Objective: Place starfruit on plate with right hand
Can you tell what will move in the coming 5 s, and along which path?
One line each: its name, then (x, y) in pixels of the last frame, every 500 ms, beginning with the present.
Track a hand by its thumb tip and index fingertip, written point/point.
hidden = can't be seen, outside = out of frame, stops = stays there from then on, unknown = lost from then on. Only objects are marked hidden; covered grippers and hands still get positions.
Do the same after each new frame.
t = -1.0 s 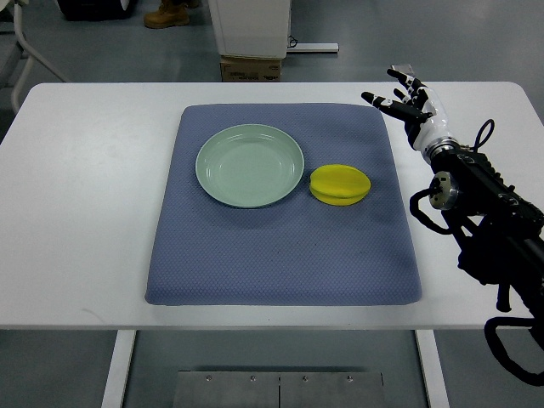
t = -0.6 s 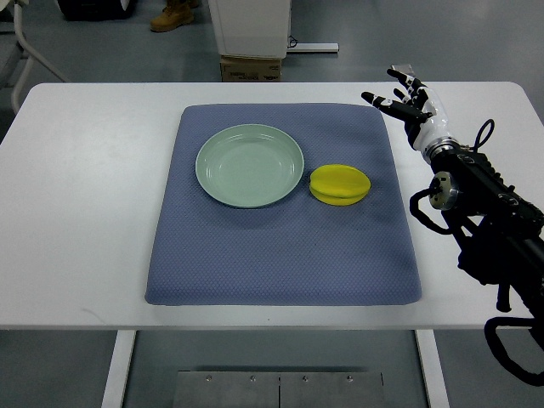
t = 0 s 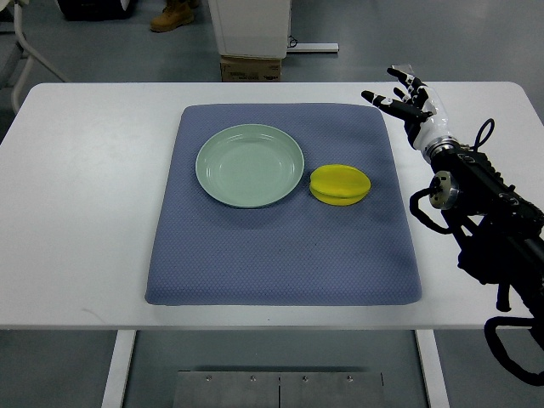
yellow starfruit: (340, 184) (340, 184) (340, 184) (340, 184) (340, 184) (340, 184) (340, 184) (340, 184) (340, 183) (340, 181) (338, 169)
black and white robot hand: (362, 94)/(388, 71) (360, 93)/(386, 70) (355, 93)/(381, 68) (342, 97)/(364, 66) (314, 130)/(322, 86) (300, 164)/(296, 115) (299, 192)/(286, 142) (313, 200)/(299, 153) (322, 203)/(308, 158) (324, 197)/(312, 158) (320, 177)/(312, 147)

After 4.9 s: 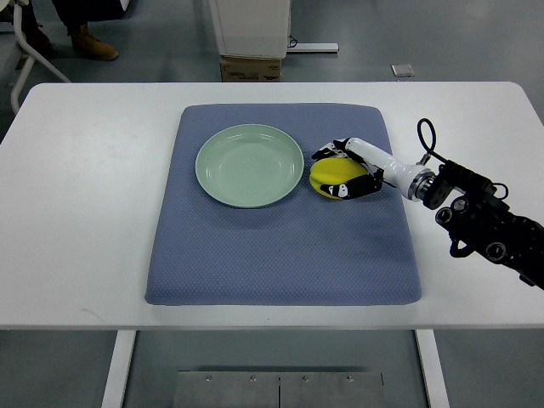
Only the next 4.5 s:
yellow starfruit: (339, 178) (336, 143) (296, 132) (272, 137) (263, 162) (262, 169) (262, 175) (262, 180) stops
black and white robot hand: (321, 187)/(312, 157) (317, 153)/(310, 121) (277, 142)/(270, 109) (253, 147)/(244, 115) (245, 170)/(235, 138) (247, 158)/(239, 120) (249, 146)/(244, 101) (264, 129)/(265, 81) (314, 106)/(330, 68) (344, 109)/(367, 80)

